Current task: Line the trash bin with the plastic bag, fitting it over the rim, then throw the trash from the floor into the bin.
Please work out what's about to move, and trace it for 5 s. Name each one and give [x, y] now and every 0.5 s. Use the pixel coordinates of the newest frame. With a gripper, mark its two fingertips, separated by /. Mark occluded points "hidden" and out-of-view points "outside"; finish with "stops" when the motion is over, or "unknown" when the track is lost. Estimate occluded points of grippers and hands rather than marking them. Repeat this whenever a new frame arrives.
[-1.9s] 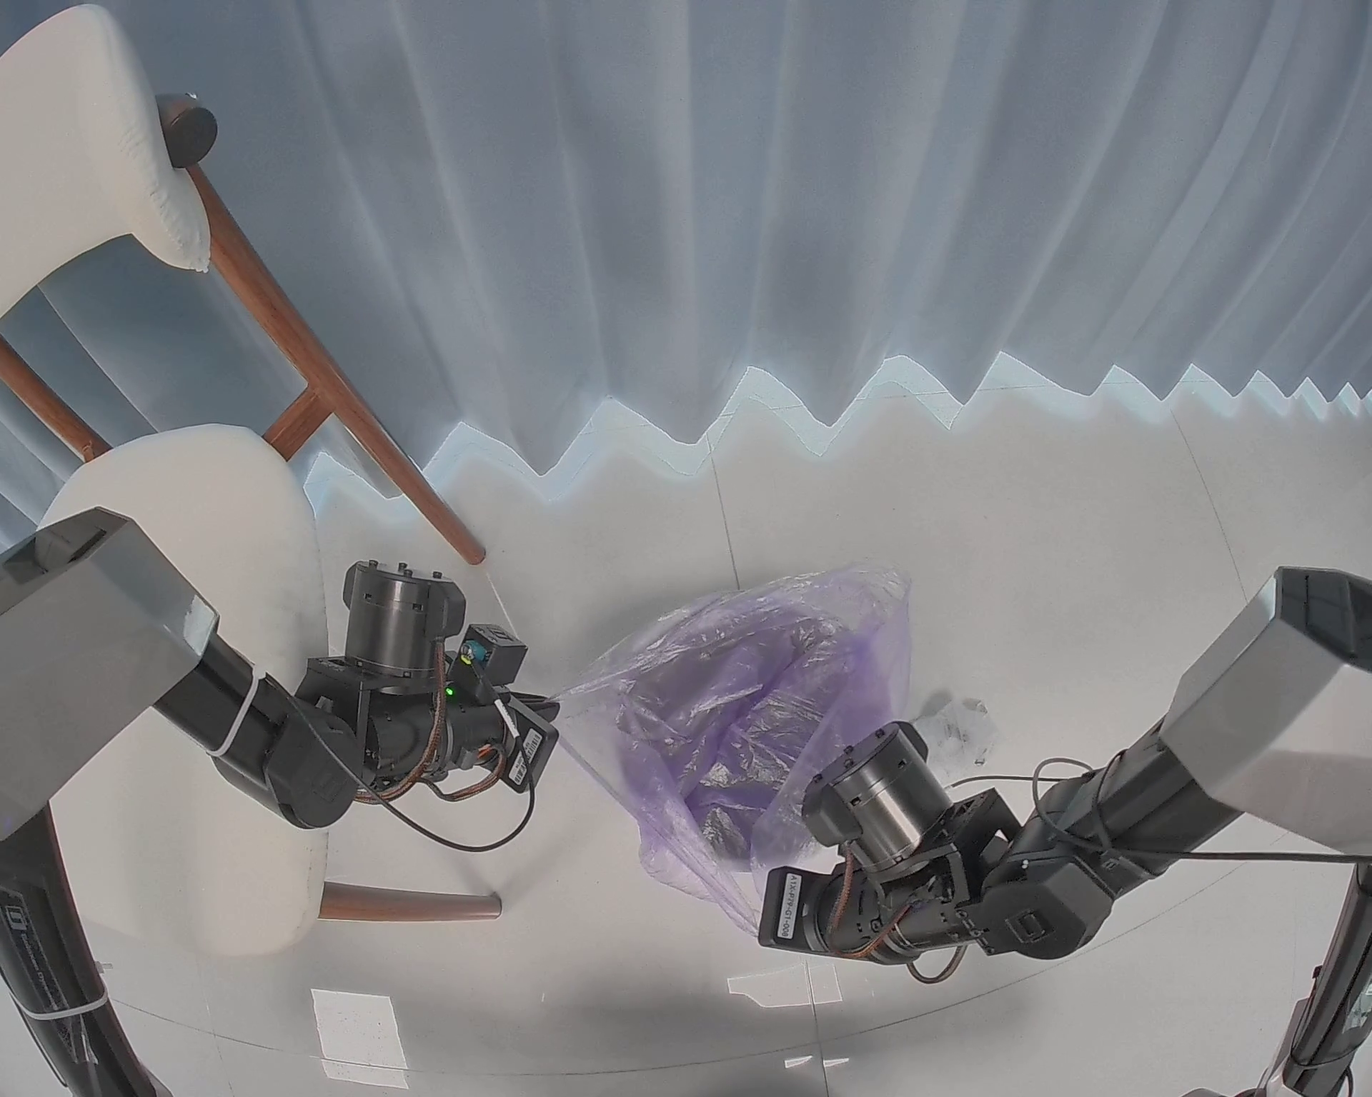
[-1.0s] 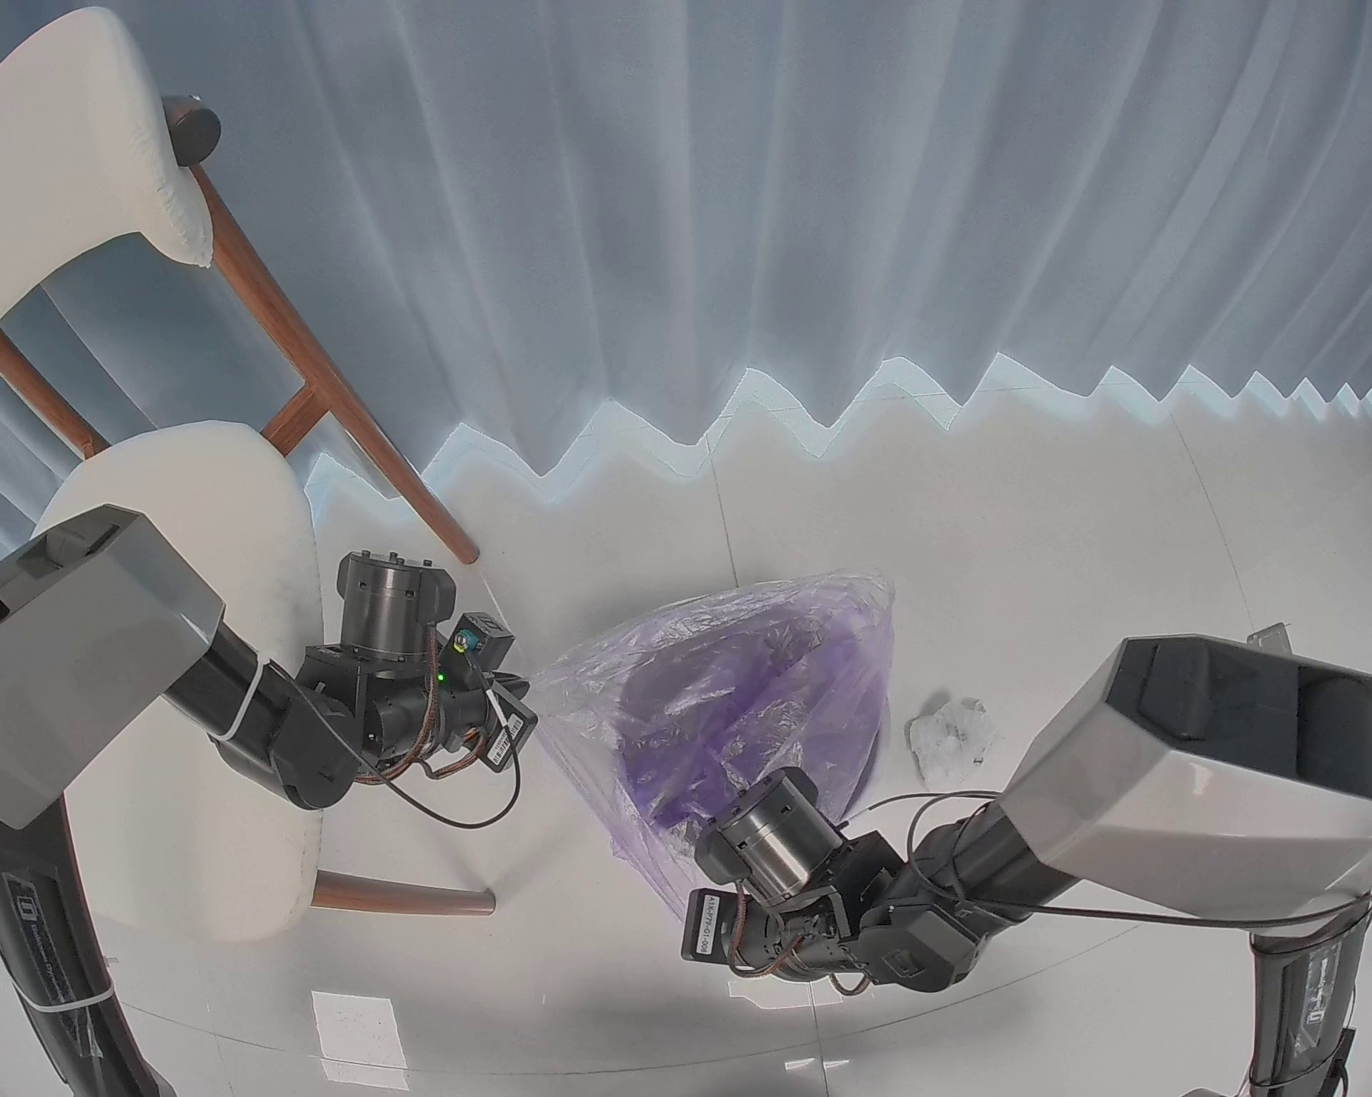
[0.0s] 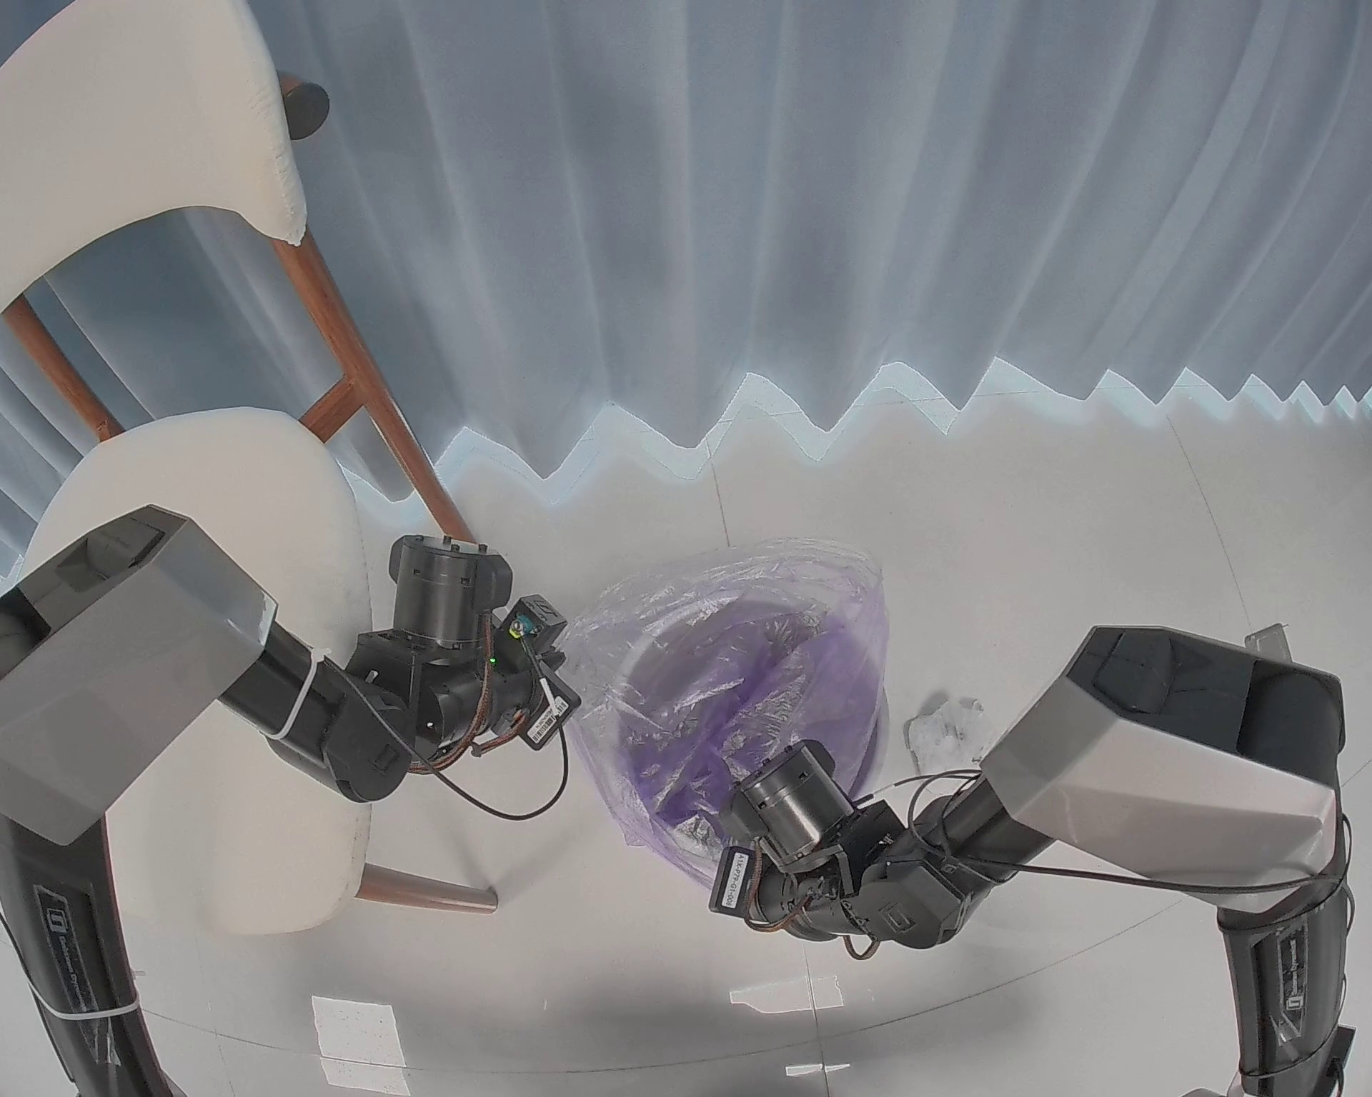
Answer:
purple plastic bag: [729, 703] [723, 708] [718, 713] [716, 716] [713, 720] [710, 723] [706, 724] [702, 724] [695, 721] [703, 719] [732, 726]
white cushioned wooden chair: [217, 514] [199, 525] [181, 536] stops
robot's left gripper: [546, 697]/[549, 700] [531, 712]/[534, 715] [518, 717]/[522, 721] [486, 701]/[512, 725] [441, 603]/[541, 678] [376, 576]/[507, 655] [209, 543]/[323, 569] [144, 490]/[250, 523] [130, 484]/[235, 517] [140, 485]/[245, 526] [157, 498]/[265, 553]
robot's right gripper: [742, 897]/[747, 898] [714, 881]/[770, 895] [683, 885]/[788, 911] [692, 901]/[805, 924] [771, 796]/[877, 840] [859, 762]/[972, 798] [769, 738]/[894, 760] [728, 745]/[847, 762] [772, 750]/[789, 752] [840, 744]/[847, 745] [894, 761]/[901, 763]

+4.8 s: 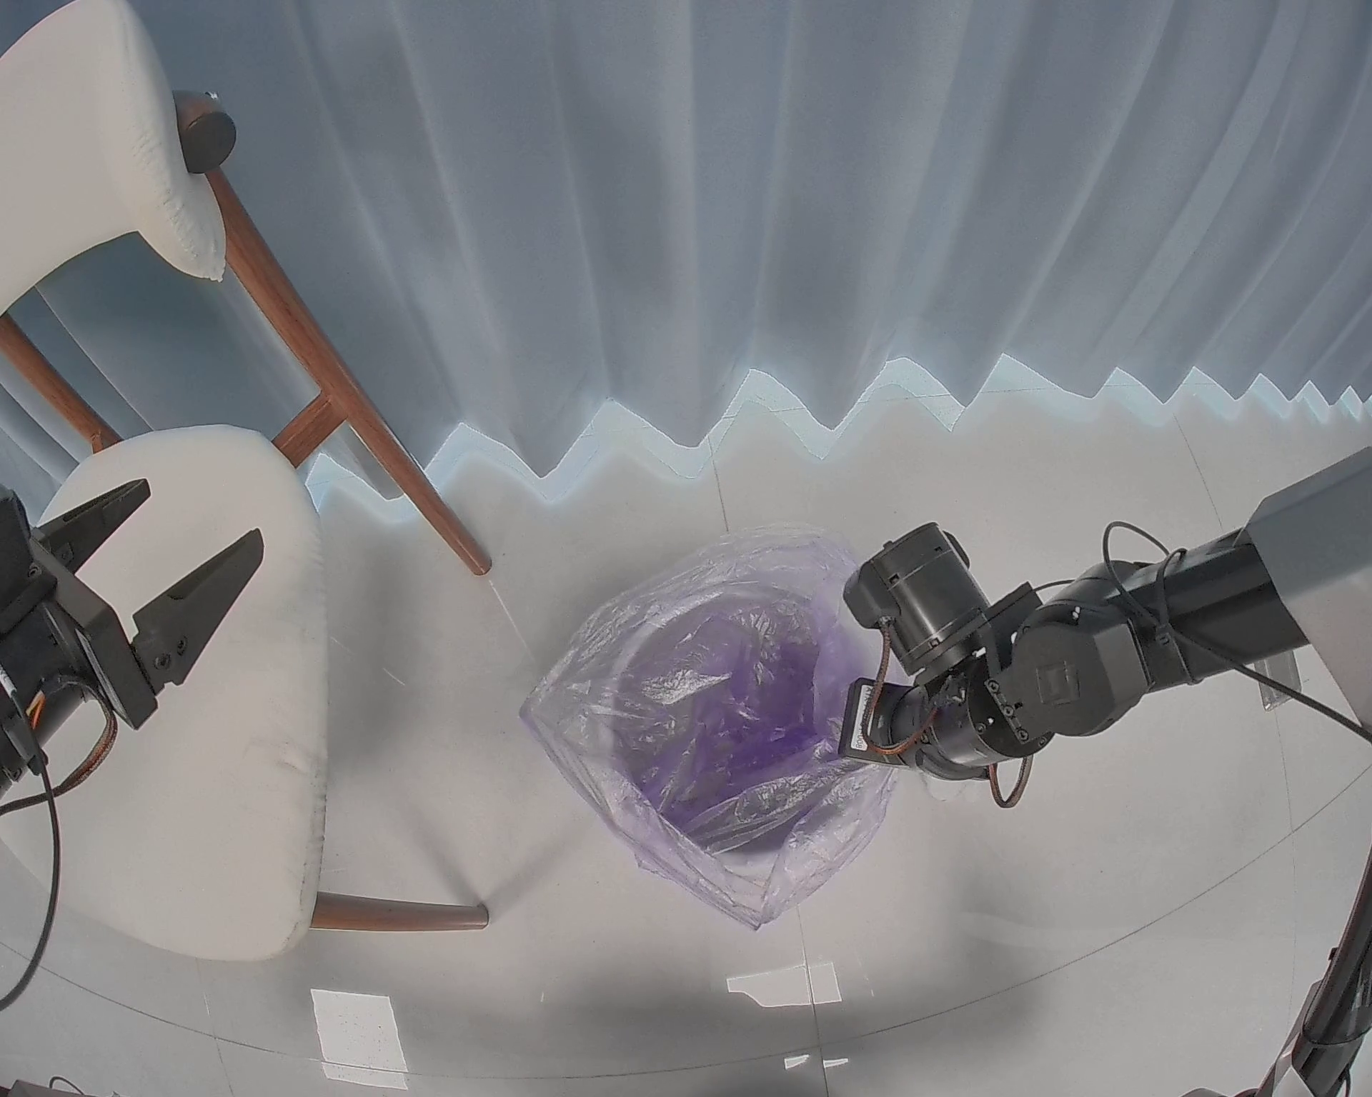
purple plastic bag: [722, 718] [746, 737] [754, 735] [751, 736] stops
robot's left gripper: [153, 495]/[260, 547] [167, 502]/[277, 565] [180, 504]/[295, 584] [174, 474]/[288, 549] [248, 435]/[357, 486] [541, 682]/[675, 663] [586, 836]/[699, 797] [612, 866]/[715, 823] [659, 816]/[726, 782] [641, 797]/[646, 795] [602, 840]/[607, 840]
robot's right gripper: [881, 751]/[888, 752] [915, 787]/[921, 788] [907, 778]/[913, 779] [878, 778]/[973, 803] [923, 768]/[1021, 793] [967, 746]/[1059, 786] [1007, 775]/[1090, 823] [1010, 778]/[1093, 829] [1012, 779]/[1094, 830] [1012, 781]/[1094, 831] [998, 815]/[1083, 859]

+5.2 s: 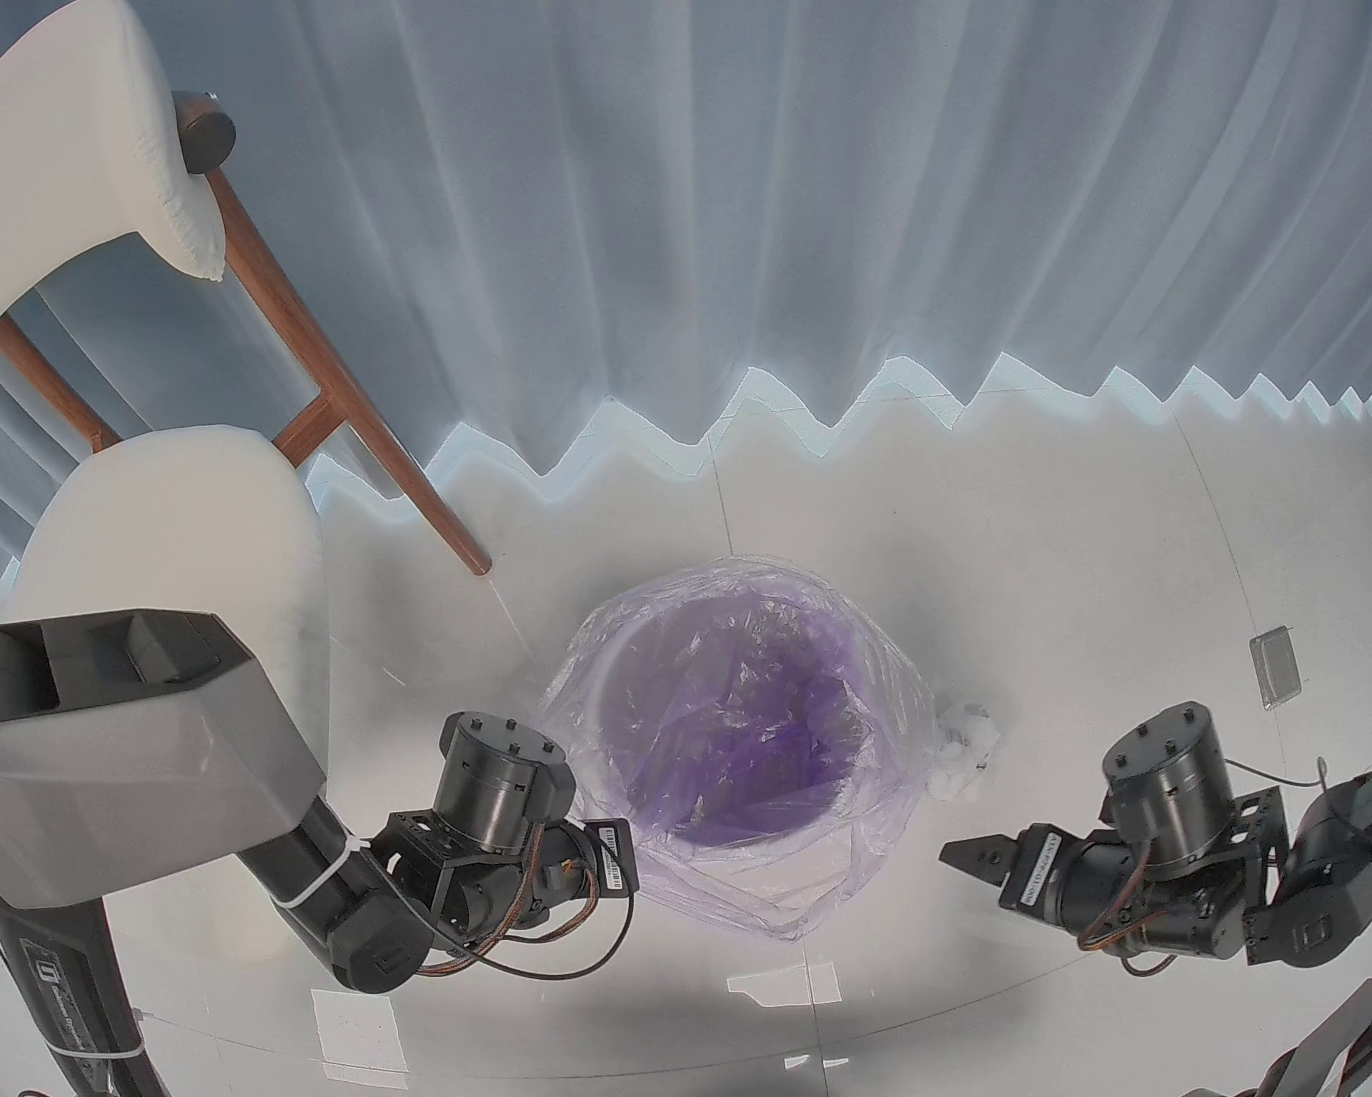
purple plastic bag: [740, 743] [735, 752] [735, 743] [726, 738] [719, 732] [712, 727] [713, 721] [732, 728] [740, 731] [742, 731] [744, 757]
round trash bin with white rim: [729, 722] [733, 724] [733, 722] [731, 722] [730, 720] [729, 719] [732, 719] [747, 723] [752, 724] [752, 724] [755, 751]
white cushioned wooden chair: [178, 540] [178, 540] [178, 540] [178, 540] [175, 542] [171, 545] [169, 547] [175, 542] [178, 540] [178, 540] [171, 571]
robot's left gripper: [613, 841]/[618, 840] [615, 859]/[620, 860] [587, 859]/[592, 861] [586, 844]/[591, 846] [586, 827]/[590, 828] [586, 790]/[590, 791] [568, 796]/[599, 805] [549, 823]/[645, 862] [578, 831]/[675, 903] [544, 768]/[648, 853] [434, 588]/[537, 655]
robot's right gripper: [947, 862]/[1039, 899] [828, 859]/[929, 891] [898, 824]/[989, 852] [893, 823]/[981, 850] [875, 807]/[961, 835] [875, 786]/[959, 817] [880, 789]/[965, 820] [889, 780]/[975, 812] [920, 783]/[1010, 813] [966, 766]/[1056, 796] [1005, 781]/[1094, 807]

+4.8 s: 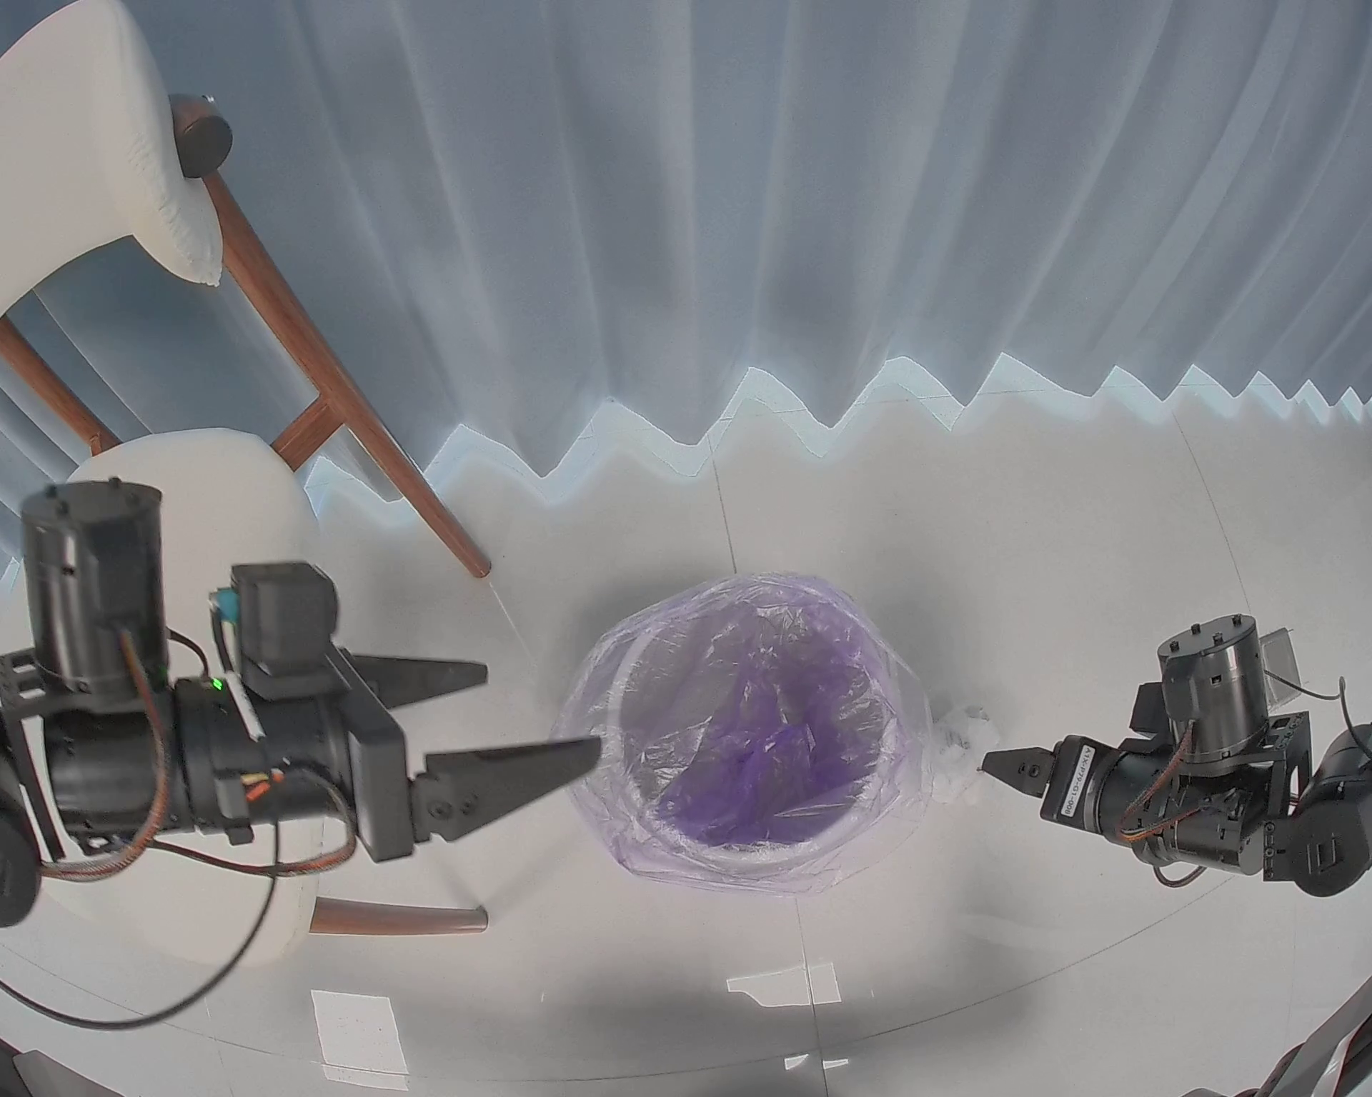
purple plastic bag: [744, 735] [744, 791] [682, 795] [620, 799] stops
round trash bin with white rim: [755, 729] [757, 784] [687, 791] [617, 797] [613, 806] stops
white cushioned wooden chair: [176, 544] [163, 611] [133, 644] [103, 677] stops
robot's left gripper: [487, 679]/[595, 755] [392, 599]/[470, 611] [330, 631]/[378, 644] [417, 598]/[522, 653] [519, 564]/[609, 640] [556, 607]/[635, 676] [566, 634]/[636, 696] [616, 625]/[620, 628] [619, 607]/[623, 609] [602, 608]/[606, 609] [601, 625]/[605, 626]
robot's right gripper: [988, 771]/[1078, 799] [1015, 777]/[1103, 805] [1017, 775]/[1105, 803] [1017, 772]/[1105, 801] [1017, 764]/[1104, 794] [1012, 770]/[1098, 801] [1004, 774]/[1091, 805] [1003, 782]/[1091, 812] [1007, 789]/[1094, 821] stops

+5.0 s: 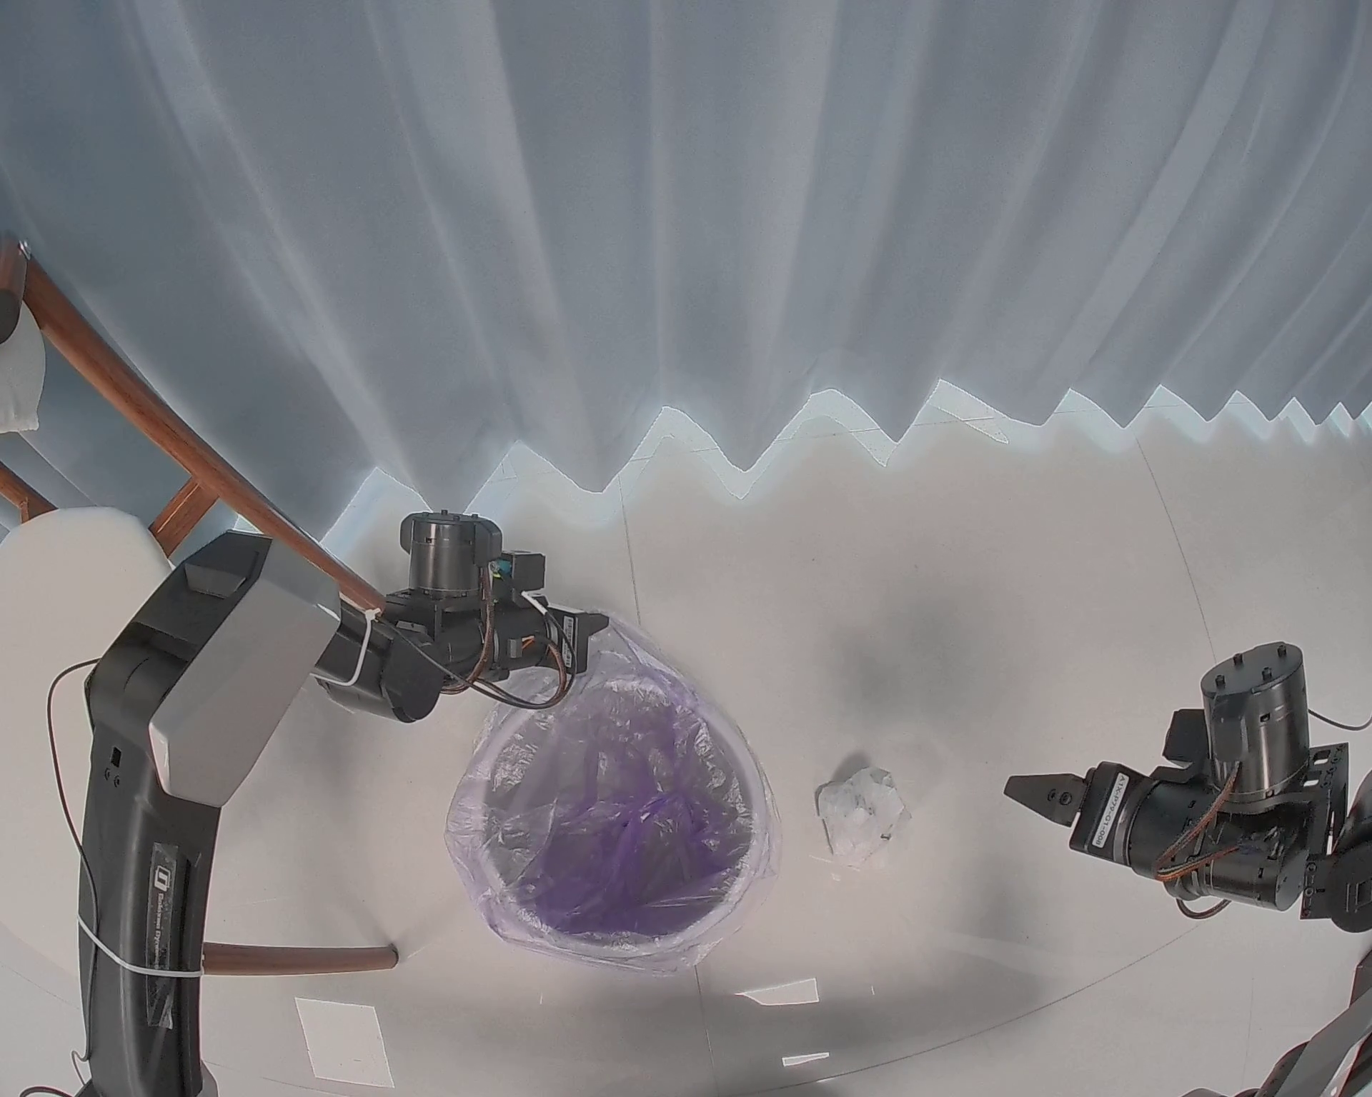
robot's left gripper: [601, 625]/[605, 626] [577, 609]/[631, 615] [546, 583]/[624, 582] [456, 573]/[545, 569] [292, 576]/[378, 570] [253, 549]/[338, 542] [242, 551]/[326, 543] [235, 555]/[318, 545] [234, 564]/[318, 556] [236, 578]/[321, 577] [233, 577]/[318, 577]
robot's right gripper: [1010, 796]/[1097, 827] [1010, 800]/[1097, 829] [996, 791]/[1081, 826] [899, 760]/[985, 795] [807, 794]/[899, 799] [778, 817]/[867, 809] [759, 796]/[846, 789] [788, 782]/[793, 782] [801, 780]/[806, 779] [812, 814]/[817, 814] [791, 782]/[865, 796]

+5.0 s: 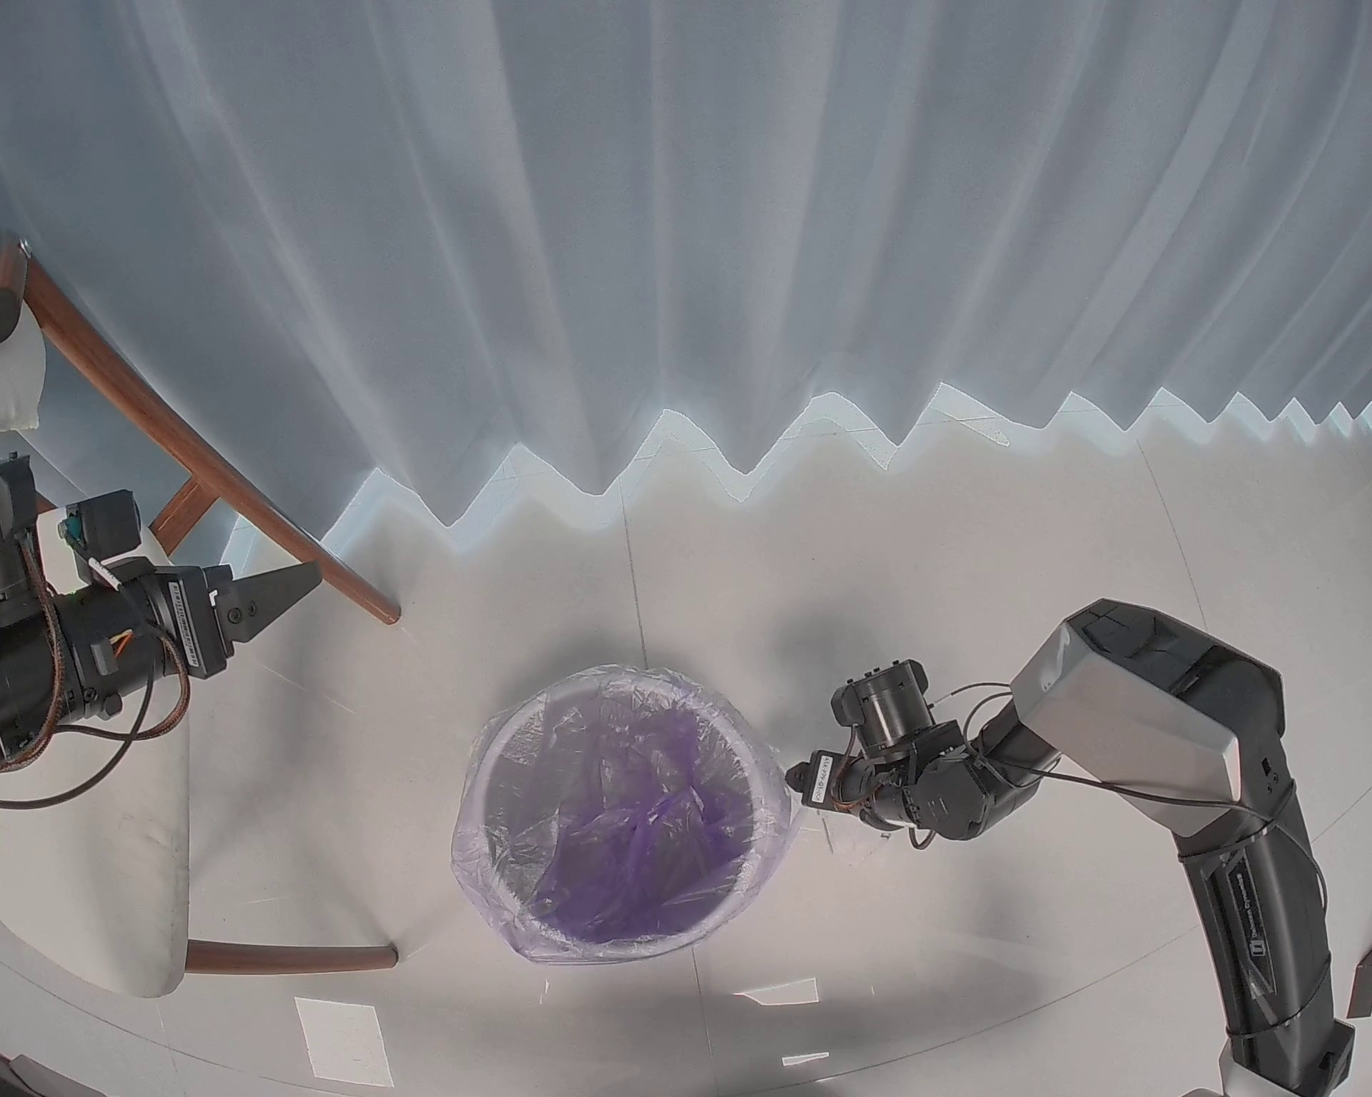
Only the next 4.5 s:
purple plastic bag: [620, 812] [622, 812] [626, 797] [628, 726] [630, 668] stops
round trash bin with white rim: [617, 812] [617, 812] [620, 801] [622, 724] [624, 662] stops
white cushioned wooden chair: [101, 686] [101, 686] [103, 666] [114, 565] [122, 484] stops
robot's left gripper: [233, 577]/[318, 577] [295, 584]/[381, 583] [407, 665]/[488, 631] [427, 758]/[513, 730] [436, 809]/[530, 793] [454, 812]/[542, 795] [452, 795]/[535, 773] [498, 777]/[503, 776] [495, 771]/[499, 771] [515, 771]/[519, 772]
robot's right gripper: [791, 782]/[865, 796] [850, 784]/[938, 809] [947, 765]/[1031, 805] [961, 763]/[1043, 805] [960, 767]/[1043, 808] [962, 768]/[1043, 810] [964, 777]/[1044, 818] [966, 787]/[1047, 826] [968, 794]/[1049, 832] [981, 792]/[1062, 831]

